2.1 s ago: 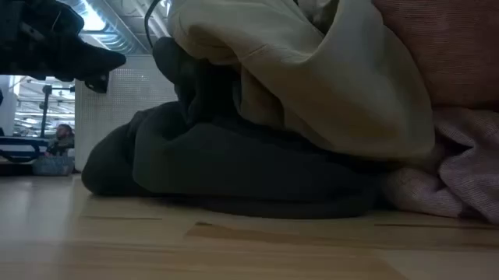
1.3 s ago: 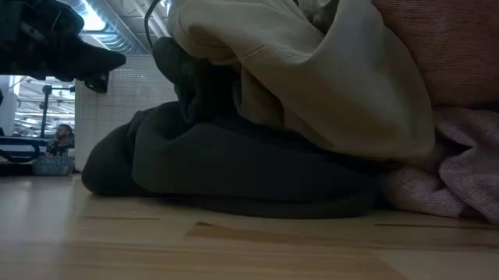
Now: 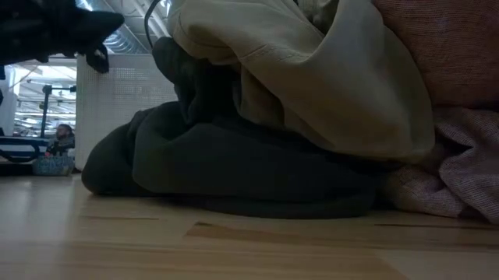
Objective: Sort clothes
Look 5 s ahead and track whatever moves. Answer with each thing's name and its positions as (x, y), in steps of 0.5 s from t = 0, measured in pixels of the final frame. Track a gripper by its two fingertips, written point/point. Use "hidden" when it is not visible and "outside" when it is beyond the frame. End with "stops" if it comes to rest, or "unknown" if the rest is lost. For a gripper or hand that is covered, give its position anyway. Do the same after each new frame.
robot's left gripper: (121, 22)/(121, 22) outside outside outside outside outside (317, 15)/outside (325, 64)/(328, 56) (352, 17)/(352, 16) outside outside
robot's right gripper: (385, 65)/(385, 66) (385, 65)/(385, 66) (385, 66)/(384, 67) (386, 61)/(385, 62) (393, 16)/(392, 17) (390, 27)/(389, 28) (388, 32)/(388, 32) (387, 37)/(386, 37) (387, 36)/(386, 37) (383, 45)/(383, 46) (383, 47)/(382, 47)

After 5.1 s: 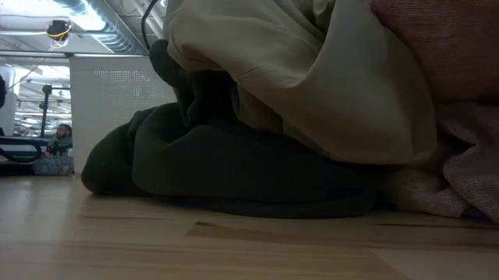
robot's left gripper: outside outside outside outside (187, 26)/(193, 29) (206, 25)/(211, 17) outside (297, 20)/(299, 10) (266, 17)/outside outside (276, 7)/outside
robot's right gripper: (383, 47)/(382, 47) (382, 48)/(382, 49) (382, 49)/(381, 49) (382, 49)/(381, 49) (381, 52)/(380, 52) (380, 53)/(380, 53) (380, 55)/(380, 56) (380, 59)/(380, 60) stops

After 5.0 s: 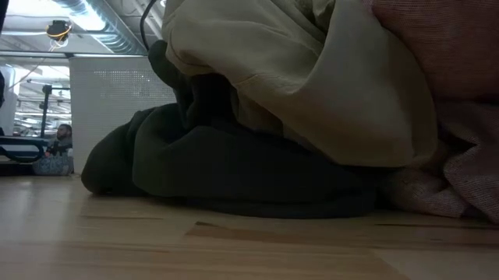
beige garment: (304, 78) (303, 81) (301, 83) (303, 67) (297, 61) (241, 33) (202, 23) (182, 29) (165, 35) (163, 44) (154, 59)
pink woven garment: (444, 110) (444, 110) (444, 110) (444, 109) (439, 109) (427, 118) (421, 123) stops
robot's left gripper: (276, 7)/outside (280, 29)/(272, 14) (262, 82)/(252, 75) (286, 68)/(286, 68) outside outside outside outside (196, 23)/(196, 23) (176, 48)/(182, 48) (208, 3)/outside

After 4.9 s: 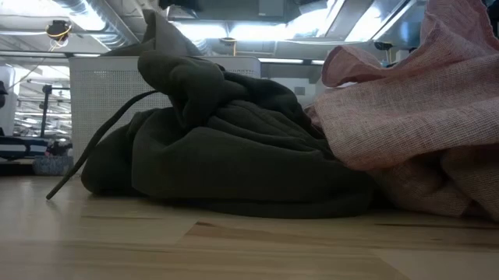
beige garment: (154, 59) (154, 59) (154, 59) (154, 59) (154, 59) (154, 59) (154, 59) (154, 59) (154, 64) (154, 76) hidden
pink woven garment: (421, 123) (421, 123) (421, 123) (417, 127) (409, 114) (402, 101) (303, 58) (229, 40) (203, 48) (214, 68) (214, 58)
dark green hoodie: (232, 148) (232, 148) (232, 148) (232, 148) (240, 149) (248, 149) stops
robot's left gripper: (200, 10)/outside outside (335, 55)/(340, 38) (346, 140)/(354, 135) (334, 158)/(334, 159) (328, 20)/(328, 20) outside outside outside (193, 58)/(193, 58) (181, 104)/(183, 105)

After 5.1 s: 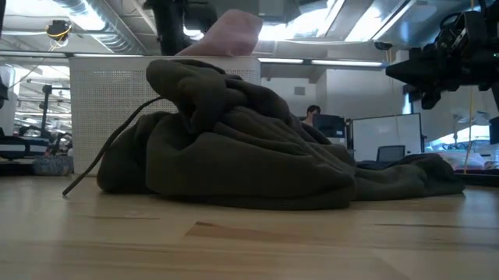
dark navy garment: (347, 166) (347, 166) (347, 166) (347, 166) (347, 166) (347, 166) (347, 166) (347, 166) (347, 166) (345, 153) (343, 136)
robot's left gripper: (179, 98)/(182, 99) (199, 38)/(205, 28) (207, 39)/(206, 28) (196, 81)/(201, 83) outside outside (315, 31)/(324, 32) (312, 101)/(320, 106) (293, 142)/(298, 150) (300, 140)/(306, 146) (303, 143)/(304, 143)

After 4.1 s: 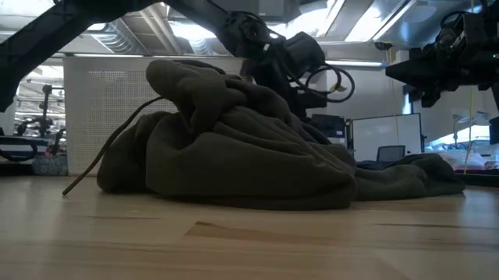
dark navy garment: (347, 166) (345, 149) (342, 132) (340, 115) (266, 51) (211, 34) (189, 55) (184, 66) (182, 66) stops
robot's left gripper: (292, 145)/(297, 153) (301, 141)/(305, 146) (307, 136)/(307, 136) (306, 35)/(306, 35) outside outside (179, 34)/(181, 36) (185, 8)/(193, 6) outside outside outside
robot's right gripper: (379, 69)/(379, 69) (379, 69)/(379, 69) (379, 69)/(379, 69) (379, 67)/(379, 67) (379, 67)/(379, 68) (379, 68)/(379, 68) (379, 68)/(378, 69) (379, 67)/(379, 68) (380, 62)/(379, 67) (371, 44)/(374, 54) (334, 78)/(342, 79)

